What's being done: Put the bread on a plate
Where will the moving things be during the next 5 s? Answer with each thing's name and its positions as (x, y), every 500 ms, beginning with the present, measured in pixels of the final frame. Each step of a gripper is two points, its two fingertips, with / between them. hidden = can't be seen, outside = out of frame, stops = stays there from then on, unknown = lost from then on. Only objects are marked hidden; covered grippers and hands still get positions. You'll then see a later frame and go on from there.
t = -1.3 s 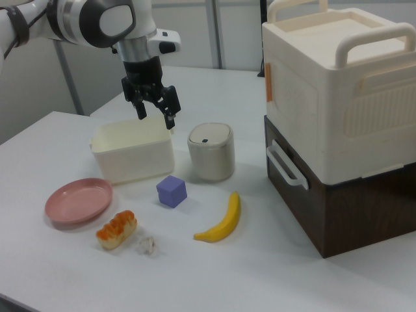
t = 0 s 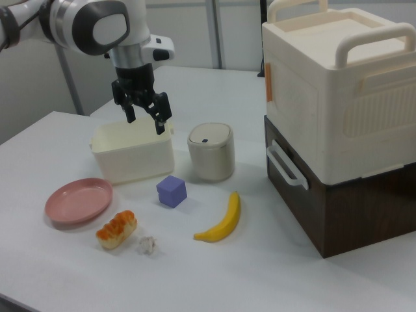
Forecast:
bread with orange topping: (117, 229) (117, 229) (117, 229) (117, 229) (117, 229) (117, 229) (120, 223) (125, 215) (113, 201) (85, 179) (79, 187)
gripper: (161, 133)/(134, 123) (144, 155)/(117, 146) (138, 162)/(110, 156) (130, 180)/(103, 174) (122, 199)/(95, 195) (123, 218)/(95, 216) (132, 231)/(105, 232) (130, 228)/(118, 229) (130, 198)/(125, 198) (90, 179)/(87, 179) (77, 194)/(74, 194)

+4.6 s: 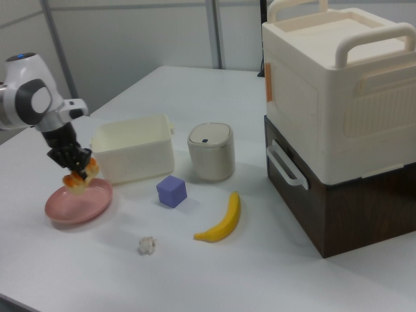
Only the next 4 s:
bread with orange topping: (81, 175) (79, 189) (78, 198) (79, 200) (79, 202) stops
gripper: (85, 179)/(82, 179) (79, 197)/(76, 197) (85, 200)/(74, 200) (90, 191)/(64, 193) (128, 172)/(100, 174) (165, 152)/(135, 149) (179, 124)/(152, 116) (164, 125)/(141, 114) (161, 125)/(138, 116)

